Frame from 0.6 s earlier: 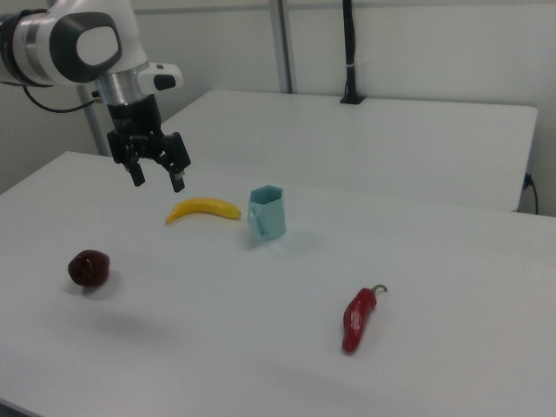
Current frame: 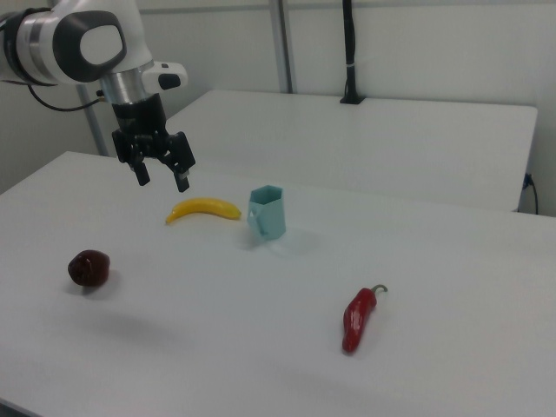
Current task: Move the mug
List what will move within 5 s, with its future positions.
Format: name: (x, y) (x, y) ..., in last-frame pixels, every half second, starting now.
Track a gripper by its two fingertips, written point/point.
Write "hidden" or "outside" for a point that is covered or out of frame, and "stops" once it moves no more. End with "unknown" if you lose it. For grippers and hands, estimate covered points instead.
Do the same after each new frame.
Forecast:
light blue mug: (267, 213) (267, 213) (267, 213) (267, 213) (267, 213) (266, 213) (265, 205) (253, 199) (222, 222) (205, 263) (203, 266)
gripper: (184, 190)/(148, 184) (212, 184)/(177, 179) (249, 195)/(216, 190) (265, 216)/(235, 209) (266, 232)/(239, 223) (262, 230)/(249, 226) (259, 224)/(251, 222) (249, 208)/(241, 206) (210, 243)/(202, 240) (195, 280)/(186, 278) (195, 286)/(184, 284)

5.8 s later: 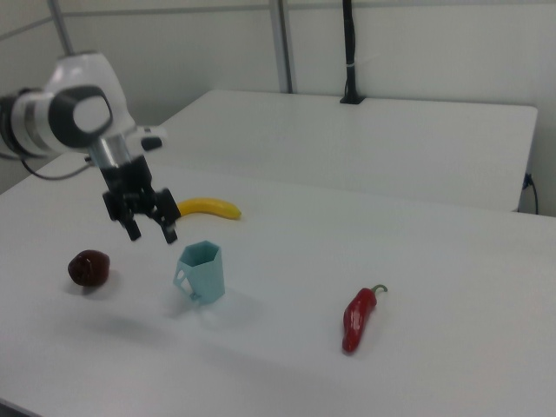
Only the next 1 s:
gripper: (173, 243)/(139, 241) (149, 180)/(114, 178) (172, 171)/(134, 167)

